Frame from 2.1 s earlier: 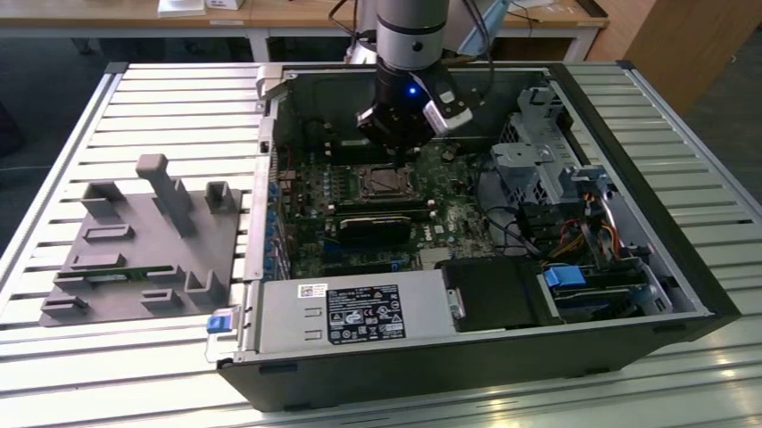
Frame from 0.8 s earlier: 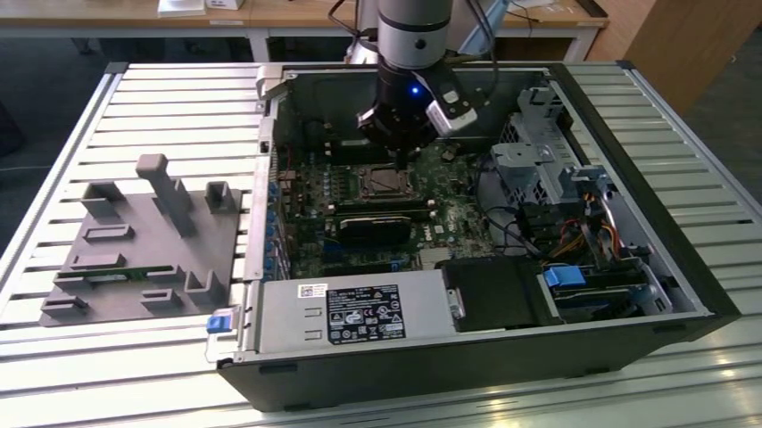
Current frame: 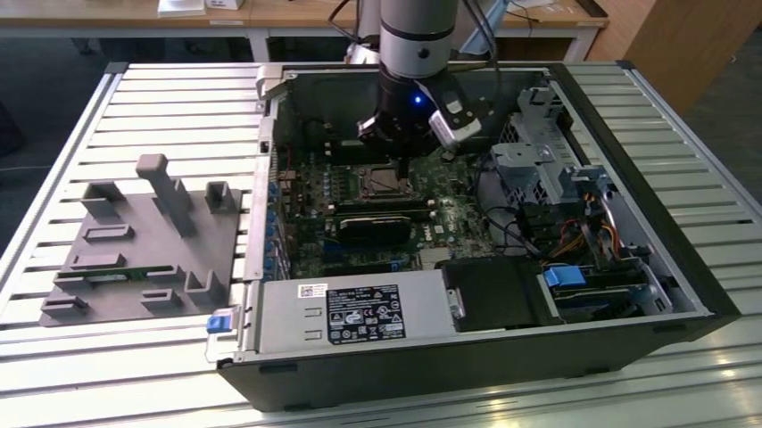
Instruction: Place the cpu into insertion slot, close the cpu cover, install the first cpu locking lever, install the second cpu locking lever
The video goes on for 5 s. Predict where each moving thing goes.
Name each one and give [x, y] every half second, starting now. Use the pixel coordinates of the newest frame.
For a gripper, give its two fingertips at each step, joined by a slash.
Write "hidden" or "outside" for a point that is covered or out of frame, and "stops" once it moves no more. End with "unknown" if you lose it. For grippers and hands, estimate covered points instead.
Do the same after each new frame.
gripper: [400, 180]/[400, 180] [401, 186]/[400, 186] [400, 186]/[399, 186] [400, 189]/[400, 189] [397, 191]/[397, 191] [392, 191]/[392, 191] [392, 192]/[392, 192] [392, 192]/[392, 192] [388, 193]/[388, 193] [382, 196]/[382, 196] [382, 199]/[382, 199]

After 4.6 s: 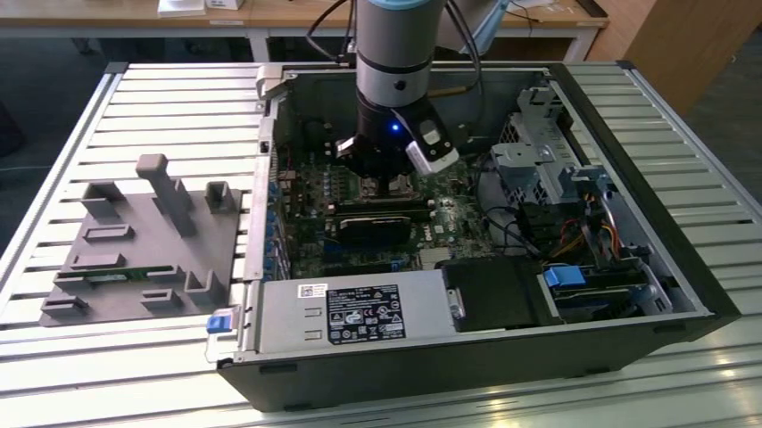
gripper: [382, 197]/[382, 197] [382, 199]/[381, 199] [381, 199]/[381, 199] [377, 202]/[377, 202] [375, 204]/[375, 204] [375, 208]/[374, 208] [373, 209]/[373, 209] [371, 211]/[370, 211] [367, 210]/[367, 210] stops

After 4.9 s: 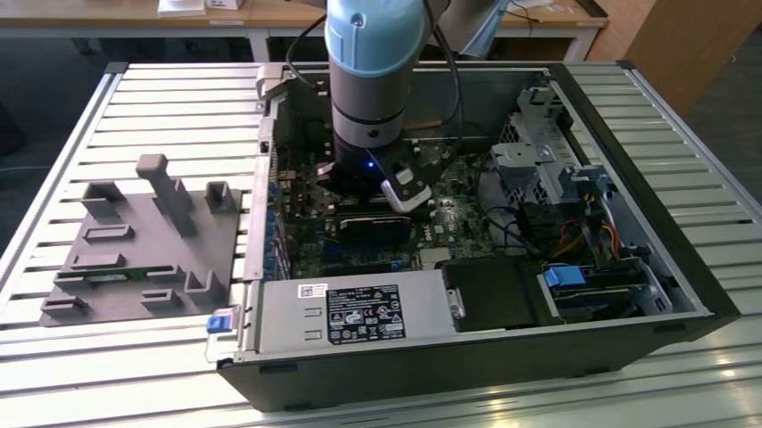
gripper: [364, 210]/[363, 210] [362, 207]/[362, 207] [361, 206]/[360, 206] [359, 206]/[358, 206] [358, 206]/[358, 206] [359, 206]/[358, 206] [358, 207]/[358, 207] [358, 206]/[358, 206] [358, 202]/[358, 202] [358, 198]/[358, 198] [358, 193]/[358, 193]

